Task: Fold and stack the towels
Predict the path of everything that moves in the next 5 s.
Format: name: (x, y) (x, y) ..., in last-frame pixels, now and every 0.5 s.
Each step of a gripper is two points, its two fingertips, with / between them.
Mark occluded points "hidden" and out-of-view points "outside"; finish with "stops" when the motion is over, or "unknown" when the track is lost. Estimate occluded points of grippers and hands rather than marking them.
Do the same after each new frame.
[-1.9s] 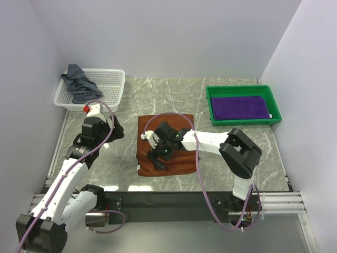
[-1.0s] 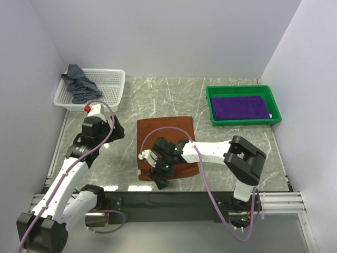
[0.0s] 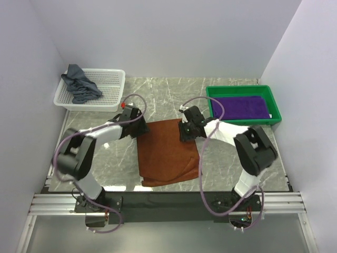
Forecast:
brown towel: (167, 152) (164, 130) stops
robot's left gripper: (141, 134)/(149, 130) (143, 110)/(152, 105) (134, 113)/(146, 107) (128, 152)/(139, 147) (128, 154)/(138, 148) (128, 155)/(139, 149) (133, 150)/(139, 146) (137, 148)/(138, 147) stops
robot's right gripper: (180, 140)/(184, 139) (180, 115)/(184, 115) (181, 116)/(190, 116) (180, 136)/(188, 134) (183, 145)/(189, 142) (185, 151)/(191, 151) (192, 140)/(200, 142) (193, 147)/(199, 149) (192, 146)/(198, 149) (190, 147)/(194, 149) (193, 149)/(193, 149)

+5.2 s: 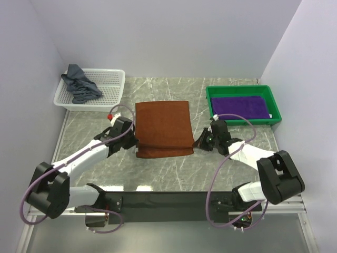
brown towel: (163, 129) (164, 131) (164, 132) (164, 133) (164, 133) (164, 137) (165, 141) stops
robot's left gripper: (138, 141)/(138, 141) (135, 155)/(135, 155) (136, 159)/(136, 159) (128, 160)/(138, 152) (143, 149)/(144, 149) (140, 161)/(140, 160) (133, 158)/(140, 154) (138, 127)/(141, 125) (137, 131)/(139, 130) (130, 118)/(144, 111) (130, 105)/(144, 108)
robot's right gripper: (194, 145)/(194, 145) (195, 150)/(195, 150) (196, 152)/(196, 152) (193, 147)/(199, 149) (184, 147)/(188, 149) (185, 157)/(189, 159) (194, 149)/(199, 151) (184, 124)/(188, 126) (188, 127)/(191, 128) (190, 114)/(197, 114) (187, 102)/(192, 98)

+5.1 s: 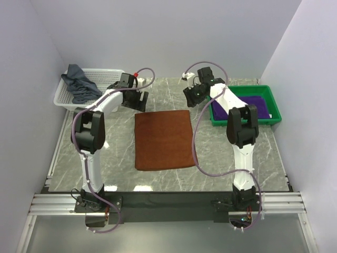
robot's left gripper: (133, 107)/(145, 111) (138, 108)/(146, 111) (139, 110)/(146, 113) (138, 111)/(146, 114) (138, 113)/(144, 116) (131, 112)/(138, 114) (132, 112)/(138, 114) (132, 113)/(138, 115) (136, 115)/(136, 115) (136, 114)/(136, 114) (135, 111)/(135, 111)
robot's right gripper: (188, 106)/(192, 103) (183, 110)/(186, 107) (184, 111)/(186, 109) (184, 113)/(187, 110) (184, 113)/(186, 111) (184, 113)/(185, 112) (184, 113)/(185, 112) (184, 113)/(185, 112) (185, 113)/(185, 113) (185, 111)/(185, 111) (187, 104)/(187, 104)

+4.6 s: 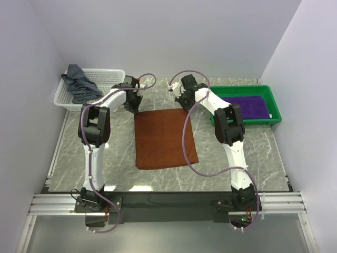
brown towel: (165, 139) (166, 133) (166, 131) (167, 135) (167, 141) stops
robot's left gripper: (136, 114)/(136, 114) (135, 108)/(135, 108) (134, 105)/(134, 105) (137, 116)/(137, 116) (135, 129)/(135, 129) (135, 139)/(135, 139) (136, 145)/(136, 145) (137, 149)/(137, 149) (135, 152)/(142, 151) (137, 146)/(146, 144) (145, 151)/(150, 150)
robot's right gripper: (185, 110)/(185, 110) (187, 102)/(187, 102) (190, 103)/(190, 103) (196, 112)/(196, 112) (195, 125)/(195, 125) (196, 131)/(196, 131) (196, 134)/(196, 134) (196, 141)/(196, 141) (194, 147)/(199, 143) (188, 137)/(195, 135) (191, 146)/(197, 147)

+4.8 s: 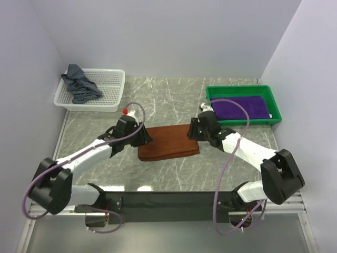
brown towel: (167, 143) (166, 144) (164, 144) (163, 145) (160, 145) (157, 145) stops
robot's left gripper: (147, 141)/(152, 140) (142, 156)/(146, 155) (140, 156)/(144, 155) (135, 153)/(139, 152) (133, 152)/(137, 150) (131, 152)/(135, 150) (124, 147)/(138, 142) (164, 144)/(179, 148) (178, 155)/(190, 163) (177, 158)/(186, 163) (180, 160)/(180, 160)
robot's right gripper: (187, 135)/(195, 135) (194, 149)/(200, 152) (174, 143)/(178, 144) (181, 153)/(184, 155) (181, 130)/(184, 132) (178, 126)/(182, 130) (189, 119)/(196, 123) (207, 124)/(221, 129) (213, 141)/(226, 147) (211, 143)/(225, 149) (208, 144)/(220, 151)

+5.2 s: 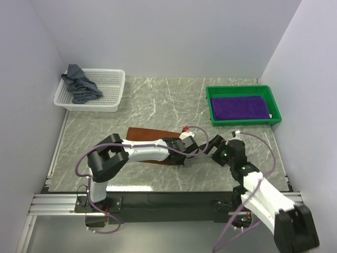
brown towel: (154, 146) (153, 147) (155, 147) (156, 147) (168, 138) (189, 117) (213, 95) (216, 96) (219, 93) (220, 91) (223, 91)
robot's left gripper: (178, 160)/(178, 160) (179, 161)/(179, 161) (180, 157)/(180, 157) (182, 157)/(182, 157) (176, 144)/(191, 147) (132, 117)/(149, 117) (118, 123)/(135, 121) (119, 124)/(136, 123) (120, 127)/(136, 125) stops
robot's right gripper: (200, 147)/(210, 155) (186, 142)/(193, 152) (175, 140)/(181, 151) (174, 147)/(175, 148) (184, 136)/(184, 136) (201, 102)/(201, 102) (218, 82)/(218, 82) (221, 83)/(221, 83) (225, 78)/(225, 78) (227, 77)/(227, 77) (234, 78)/(234, 78)

